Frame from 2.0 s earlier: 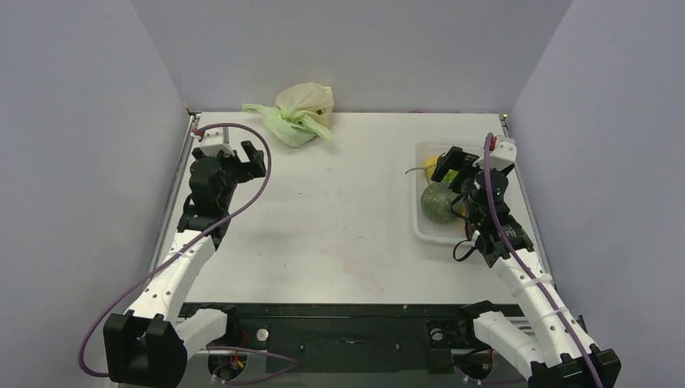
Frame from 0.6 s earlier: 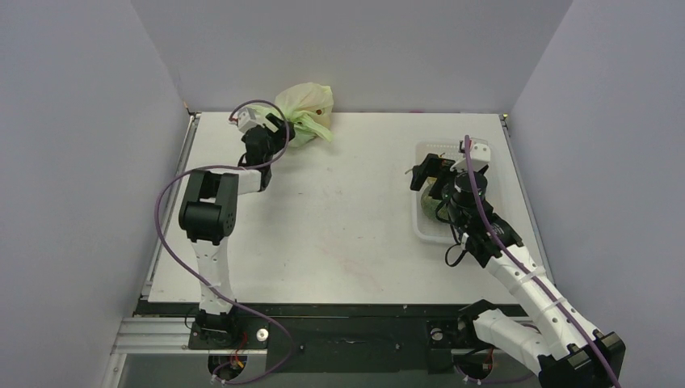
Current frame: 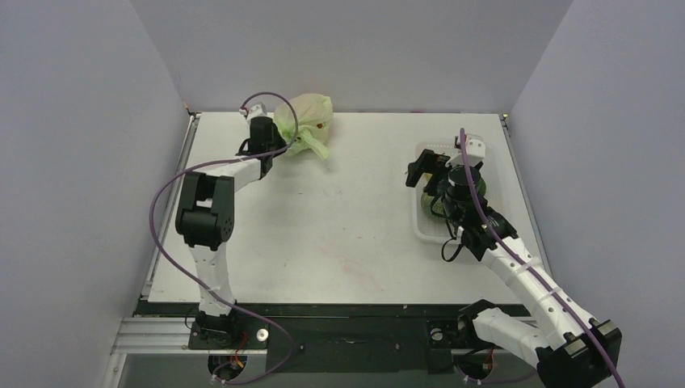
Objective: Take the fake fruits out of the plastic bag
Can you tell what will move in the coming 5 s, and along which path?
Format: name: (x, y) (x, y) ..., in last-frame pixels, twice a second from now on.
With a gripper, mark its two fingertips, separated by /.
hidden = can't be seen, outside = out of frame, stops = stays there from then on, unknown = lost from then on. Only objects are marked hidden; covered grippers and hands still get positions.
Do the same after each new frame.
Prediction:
light green plastic bag: (304, 124) (321, 209) (319, 255) (318, 260) (319, 261) (324, 244) (315, 249) (313, 249) stops
yellow mango-like fruit: hidden hidden (333, 278) (335, 280) (342, 278) (349, 265) (339, 269) stops
robot's left gripper: (285, 139)/(285, 139) (298, 219)/(298, 219) (272, 239)/(280, 236) (291, 250)/(301, 247) (299, 251)/(300, 251) (271, 246)/(271, 246) (258, 254)/(259, 253) (244, 227)/(266, 222) (279, 223)/(296, 229) (276, 224)/(276, 224) (283, 225)/(283, 225)
robot's right gripper: (410, 165)/(440, 172) (367, 189)/(393, 185) (320, 240)/(338, 216) (316, 254)/(329, 234) (319, 249)/(322, 245) (355, 212)/(355, 212) (346, 217)/(346, 217) (342, 218)/(342, 218) (340, 220)/(340, 220) (336, 225)/(336, 225) (334, 222)/(351, 209)

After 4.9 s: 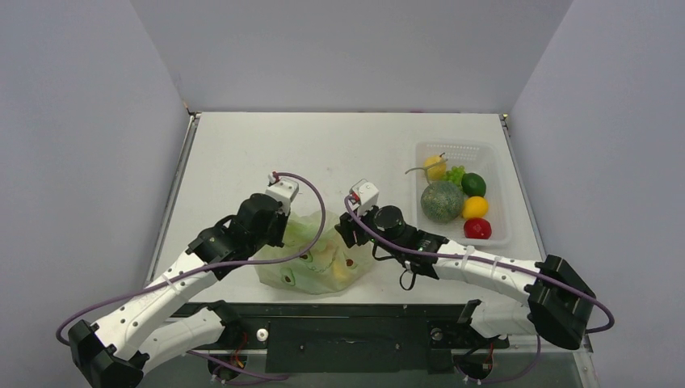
light green plastic bag: (312, 254) (312, 254) (311, 252) (306, 235) (302, 229) (301, 229) (302, 230) (293, 228) (270, 210) (274, 223) (276, 233)
robot's left gripper: (283, 225)/(283, 225) (282, 225)/(282, 225) (276, 223)/(276, 223) (230, 214)/(230, 214) (225, 213)/(225, 213) (229, 213)/(229, 213) (234, 212)/(234, 212) (236, 216)/(236, 216) (216, 249)/(216, 249) (256, 260)/(256, 260) (210, 258)/(221, 257)
robot's right gripper: (336, 225)/(349, 216) (307, 233)/(324, 213) (312, 226)/(313, 225) (342, 194)/(342, 194) (333, 191)/(336, 191) (304, 184)/(330, 172) (299, 175)/(321, 165) (289, 152)/(289, 152) (276, 104)/(276, 104) (287, 163)/(287, 163) (310, 160)/(328, 159)

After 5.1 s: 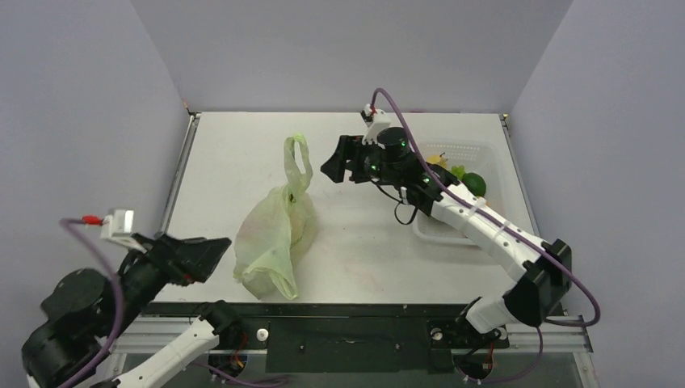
light green plastic bag: (275, 234) (275, 234) (275, 234) (280, 238) (280, 245) (277, 243) (279, 245) (291, 237) (294, 239) (298, 242) (293, 250)
red fruit: hidden hidden hidden hidden hidden hidden (277, 227) hidden hidden (278, 241) (276, 239)
robot's left gripper: (208, 238)/(229, 237) (268, 208)/(298, 218) (283, 219)/(286, 220) (286, 217)/(286, 217) (290, 224)/(290, 224) (279, 221)/(279, 221) (275, 218)/(275, 218) (233, 205)/(233, 205) (229, 217)/(229, 217) (254, 225)/(254, 225) (258, 221)/(258, 221)
robot's right gripper: (323, 168)/(343, 166) (347, 205)/(366, 204) (323, 216)/(342, 214) (292, 208)/(306, 211) (283, 216)/(299, 221) (290, 223)/(306, 225) (277, 238)/(286, 238) (348, 239)/(348, 239) (349, 242)/(350, 241) (333, 219)/(353, 210) (281, 303)/(283, 301)

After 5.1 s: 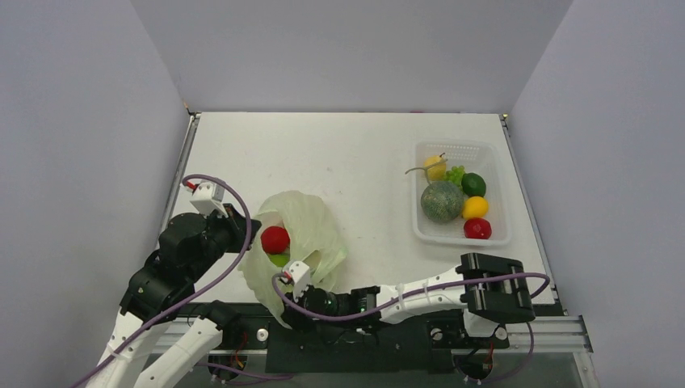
light green plastic bag: (292, 252) (287, 258) (292, 259) (305, 243) (307, 236) (307, 236) (309, 246) stops
red fruit: (275, 239) (275, 238) (281, 238) (286, 243) (290, 238) (291, 236) hidden hidden hidden hidden hidden
yellow mango-like fruit: hidden hidden (295, 246) (309, 232) (307, 228) (306, 232) (304, 240) (306, 237) (316, 232) stops
orange peach: hidden hidden (286, 227) hidden hidden (306, 219) hidden hidden hidden hidden hidden
robot's left gripper: (259, 222)/(259, 222) (246, 229)/(267, 227) (253, 264)/(269, 262) (266, 262)/(266, 262) (278, 258)/(278, 258) (278, 253)/(278, 253) (273, 265)/(273, 265) (273, 267)/(273, 267) stops
robot's right gripper: (281, 316)/(283, 314) (289, 279)/(302, 266) (298, 264)/(310, 256) (340, 204)/(344, 203) (327, 232)/(346, 222) (295, 264)/(298, 262) (295, 278)/(301, 273) (296, 258)/(314, 245) (283, 266)/(300, 254) (293, 261)/(294, 260) (297, 248)/(297, 248)

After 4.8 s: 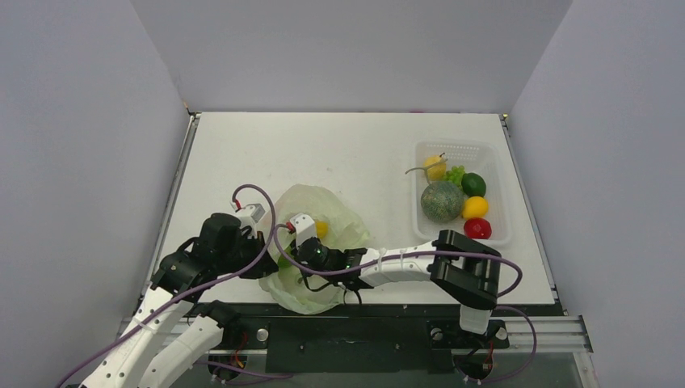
light green round fruit: (289, 259) (290, 267) hidden hidden hidden hidden hidden hidden hidden hidden (442, 197)
yellow mango-like fruit: (317, 229) (318, 232) (315, 237) hidden (310, 240) hidden (304, 240) stops
robot's left gripper: (277, 268)/(277, 268) (276, 270)/(276, 270) (264, 285)/(264, 285) (264, 285)/(264, 285) (264, 285)/(264, 285) (264, 284)/(264, 284) (263, 284)/(263, 284) (264, 284)/(264, 284) (264, 281)/(264, 281) (262, 269)/(262, 269) (263, 266)/(263, 266)
robot's right gripper: (295, 257)/(295, 257) (299, 252)/(300, 251) (270, 299)/(280, 288) (277, 268)/(300, 252) (272, 266)/(296, 250) (265, 261)/(289, 246) (266, 262)/(284, 250) (277, 261)/(295, 249) (288, 268)/(305, 255) (299, 251)/(316, 237) (395, 194)/(416, 197)

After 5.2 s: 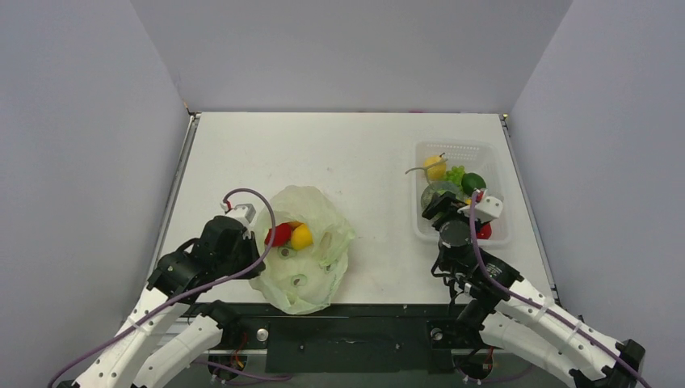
light green round fruit: (442, 197) hidden hidden (449, 227) stops
robot's right gripper: (437, 194)/(457, 205) (469, 209)/(486, 224) (453, 208)/(469, 222) (446, 202)/(470, 220) (392, 207)/(421, 210) (310, 246)/(331, 237) (283, 254)/(289, 253) (289, 245)/(298, 245) (294, 228)/(318, 233) (293, 220)/(321, 228) (300, 221)/(321, 226)

